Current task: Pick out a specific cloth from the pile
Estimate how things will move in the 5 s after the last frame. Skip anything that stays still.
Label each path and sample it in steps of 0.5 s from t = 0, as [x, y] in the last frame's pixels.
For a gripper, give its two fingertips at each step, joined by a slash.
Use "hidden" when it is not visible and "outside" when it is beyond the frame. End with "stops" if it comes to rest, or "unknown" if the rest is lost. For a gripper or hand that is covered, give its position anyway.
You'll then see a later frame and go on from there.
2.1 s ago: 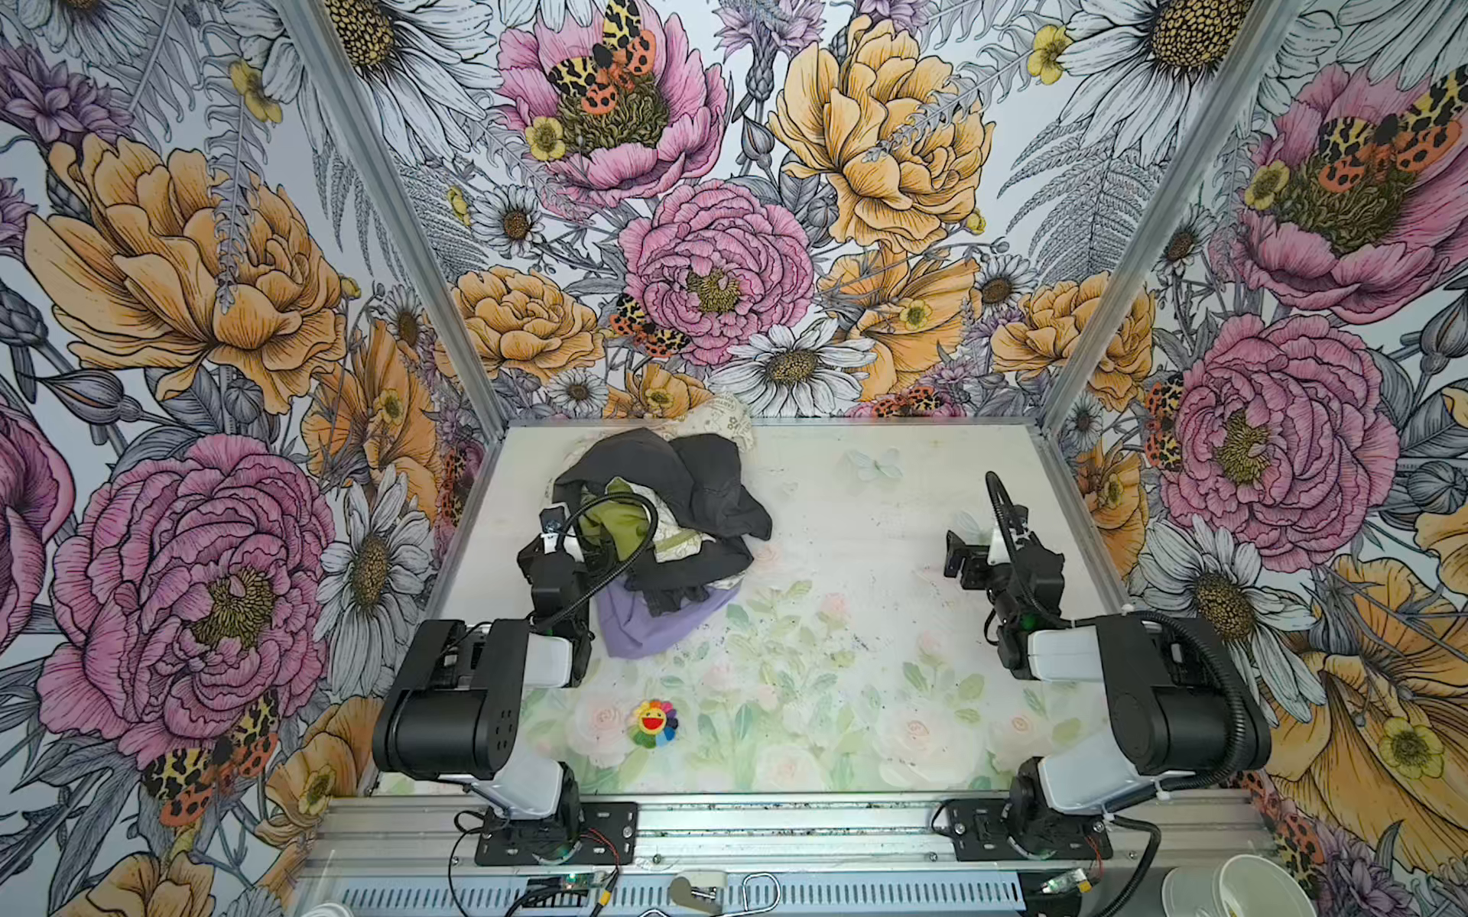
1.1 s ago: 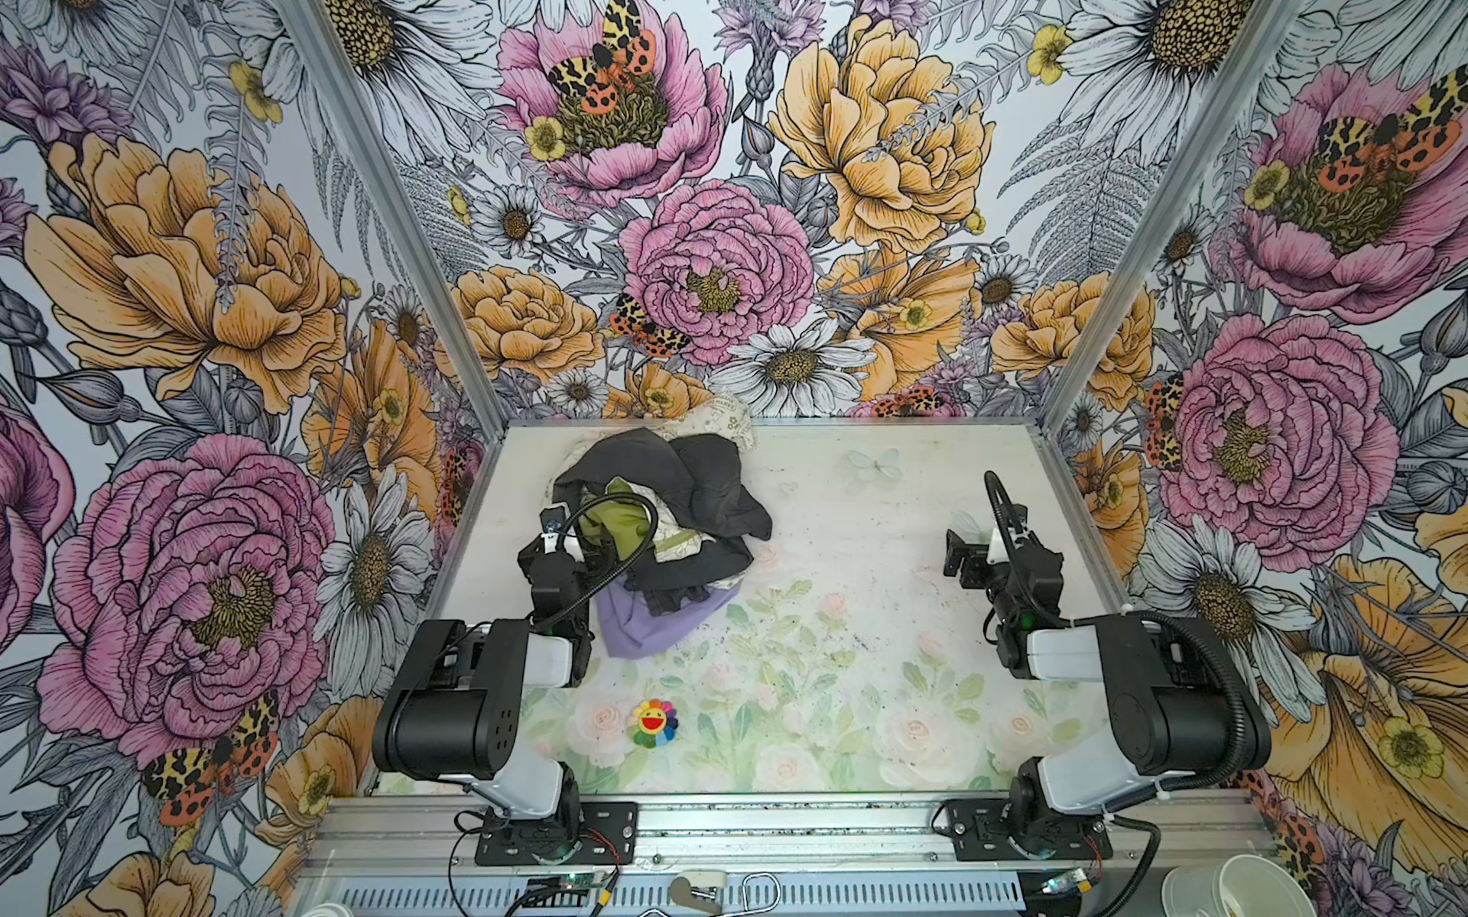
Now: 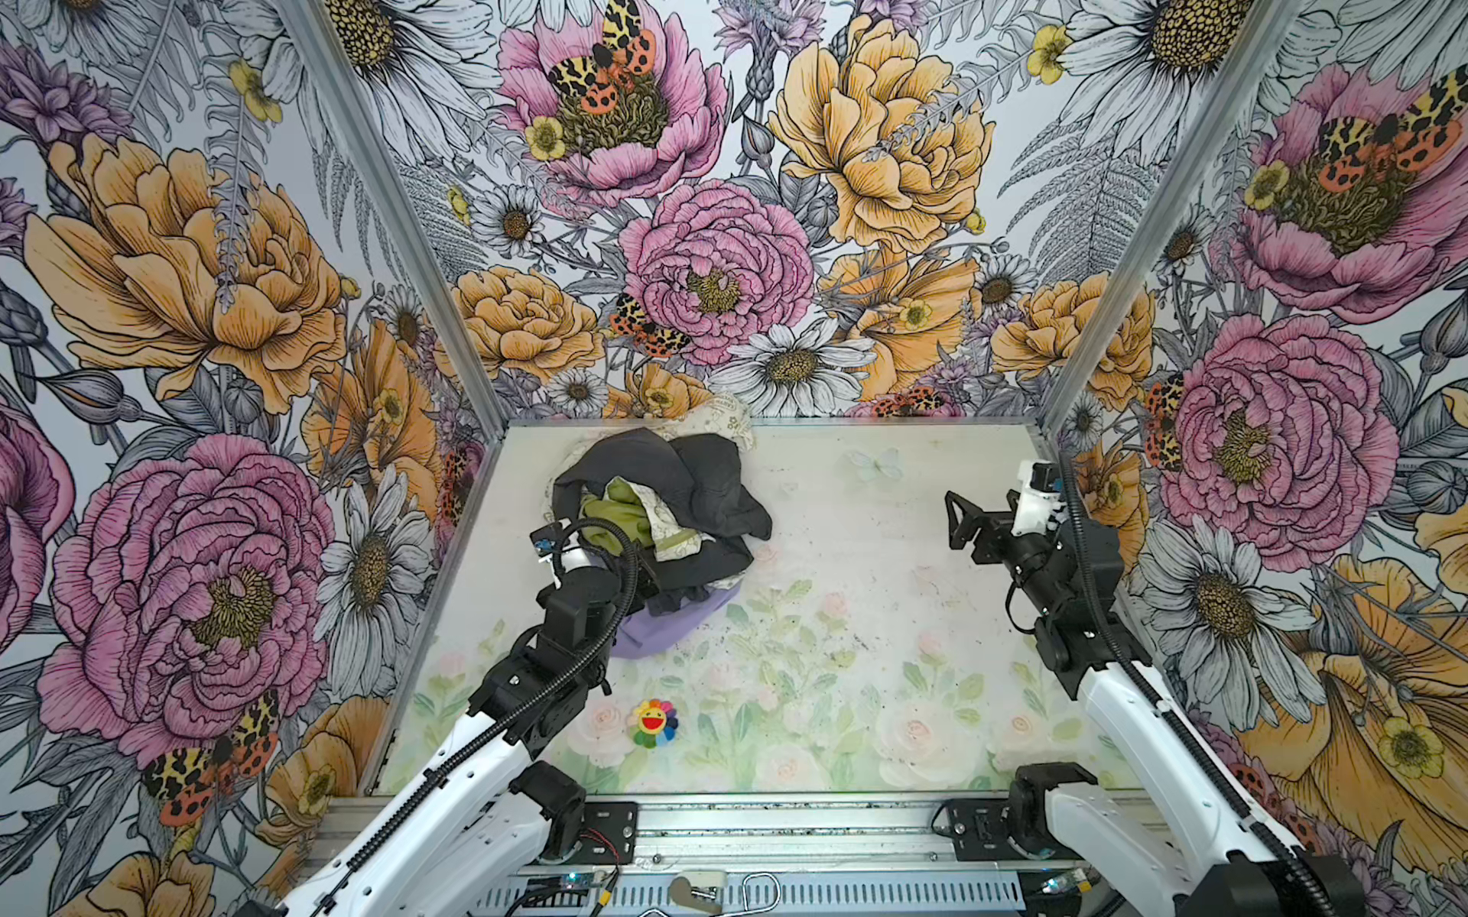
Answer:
purple cloth: [651, 594] [651, 594] [651, 594] [652, 592] [653, 585] [651, 577] [637, 565] [615, 556] [606, 587] [600, 641] [596, 640]
olive green cloth: [615, 518] [615, 518] [615, 518] [615, 516] [615, 509] [612, 494] [612, 473] [618, 467] [614, 492] [601, 514] [601, 514]
left gripper: [580, 559]/[651, 569] [611, 589]/[662, 615] [623, 611]/[658, 635] [645, 614]/[658, 625] [645, 595]/[657, 604] [634, 569]/[645, 578] [617, 533]/[629, 542] [611, 494]/[622, 503] [618, 476]/[638, 491] [597, 498]/[643, 526] [548, 569]/[605, 590]
right gripper: [947, 493]/[1016, 488] [890, 521]/[946, 500] [859, 541]/[903, 508] [840, 554]/[882, 514] [835, 558]/[876, 517] stops

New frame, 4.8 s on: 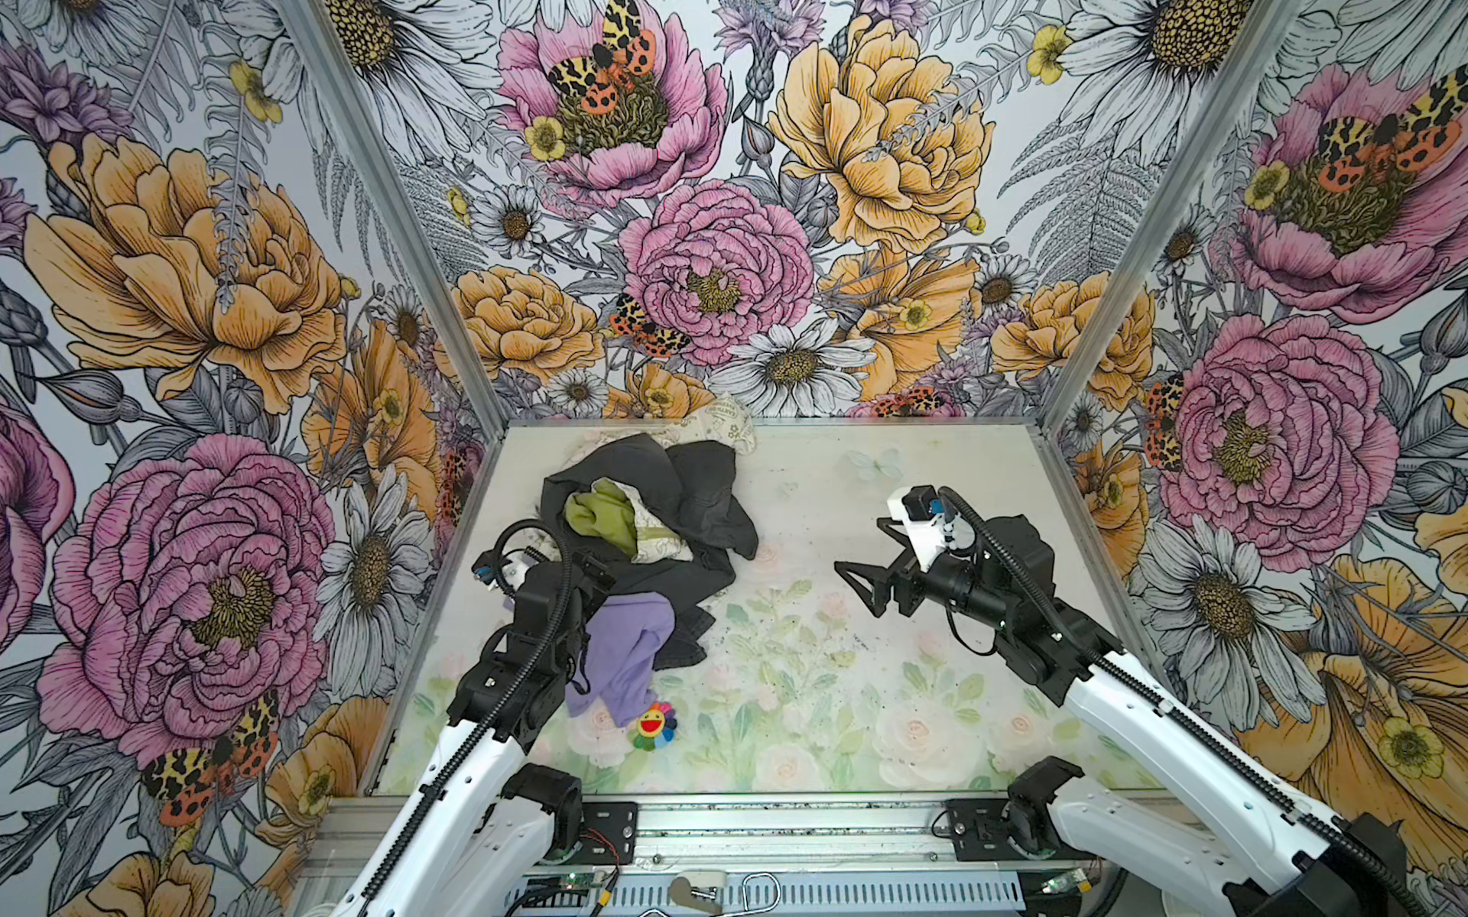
purple cloth: [596, 640] [596, 640] [596, 637] [596, 639] [602, 636] [603, 616] [624, 579] [644, 530] [678, 503] [719, 531] [741, 552]
left gripper: [553, 557]/[610, 580] [539, 591]/[596, 610] [562, 598]/[596, 608] [575, 594]/[590, 599] [564, 575]/[576, 579] [566, 522]/[578, 529] [597, 458]/[608, 466] [657, 377]/[669, 386] [736, 330]/[748, 339] [821, 397]/[833, 403] [802, 457]/[837, 470]
right gripper: [833, 564]/[876, 520] [833, 564]/[876, 520] [833, 566]/[876, 523] [833, 568]/[876, 525] [833, 570]/[876, 527] [833, 571]/[876, 527] [834, 573]/[880, 529] [836, 573]/[882, 529] [849, 566]/[898, 522] [885, 550]/[944, 513] [906, 544]/[973, 513]

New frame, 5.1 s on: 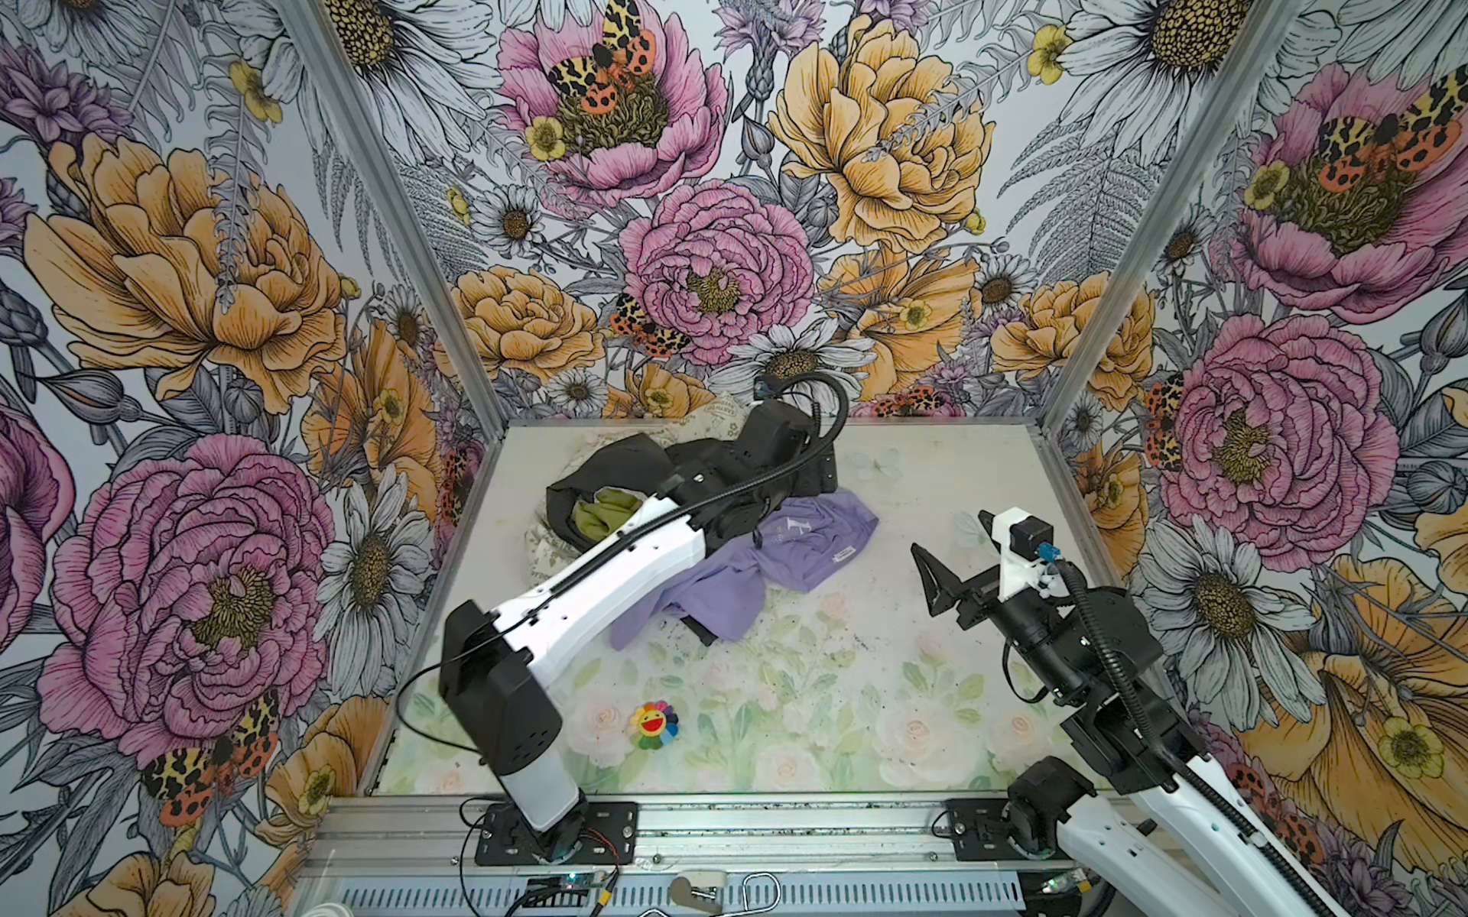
purple cloth: [745, 557] [755, 546] [745, 550] [737, 553] [734, 555] [735, 548] [782, 514] [882, 456] [966, 390] [952, 495] [957, 502]
dark grey cloth: [647, 509] [647, 509] [647, 509] [647, 509] [647, 509] [649, 512] [659, 525] [672, 536] stops
left gripper: [787, 472]/[830, 488] [679, 557]/[716, 594] [649, 564]/[676, 596] [633, 563]/[653, 595] [612, 562]/[635, 596] [609, 562]/[633, 598] [607, 565]/[632, 599] [606, 566]/[631, 601] [606, 566]/[631, 601] [608, 566]/[633, 601] [616, 560]/[639, 595]
right gripper: [911, 543]/[979, 514] [869, 555]/[927, 516] [796, 572]/[839, 529] [741, 575]/[770, 542] [707, 566]/[720, 552] [725, 526]/[734, 518] [809, 428]/[816, 423] [925, 337]/[931, 330] [995, 273]/[1002, 269] [1000, 484]/[1007, 470] [1005, 560]/[1020, 530]

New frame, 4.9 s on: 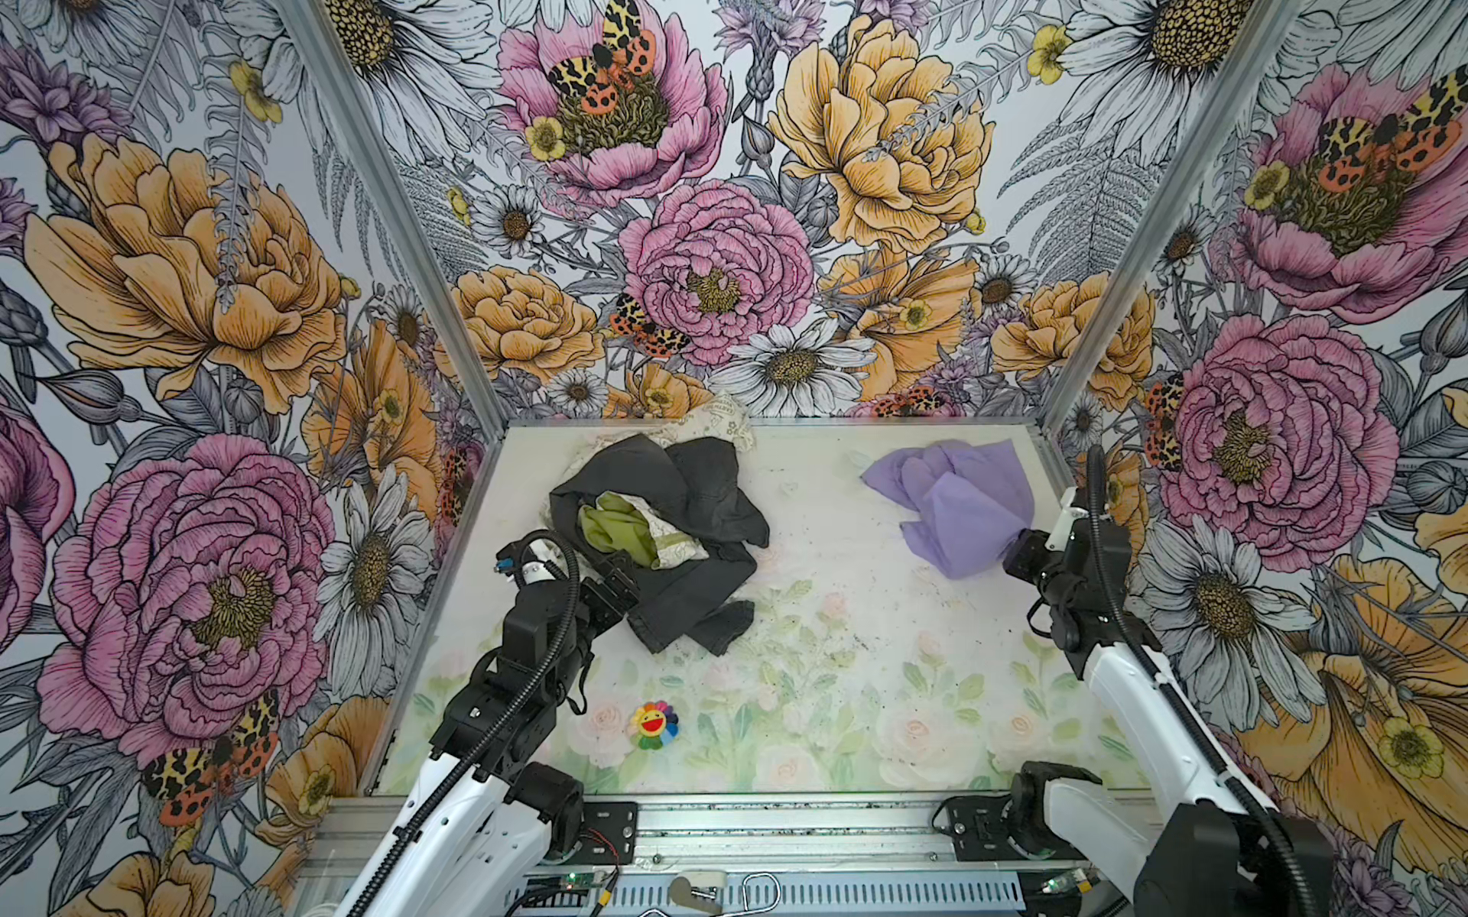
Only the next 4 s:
left gripper: [615, 562]/[638, 596] [621, 555]/[642, 590] [619, 555]/[640, 589] [617, 555]/[638, 589] [617, 555]/[638, 589] [569, 543]/[626, 564] [518, 573]/[600, 574] [507, 582]/[594, 576] [518, 558]/[599, 552]
right gripper: [1005, 562]/[1021, 534] [1007, 555]/[1018, 513] [931, 525]/[938, 500] [929, 557]/[929, 534] [920, 555]/[924, 527] [940, 495]/[1000, 481] [957, 534]/[1026, 521] [952, 546]/[1024, 535] [948, 530]/[1016, 523]

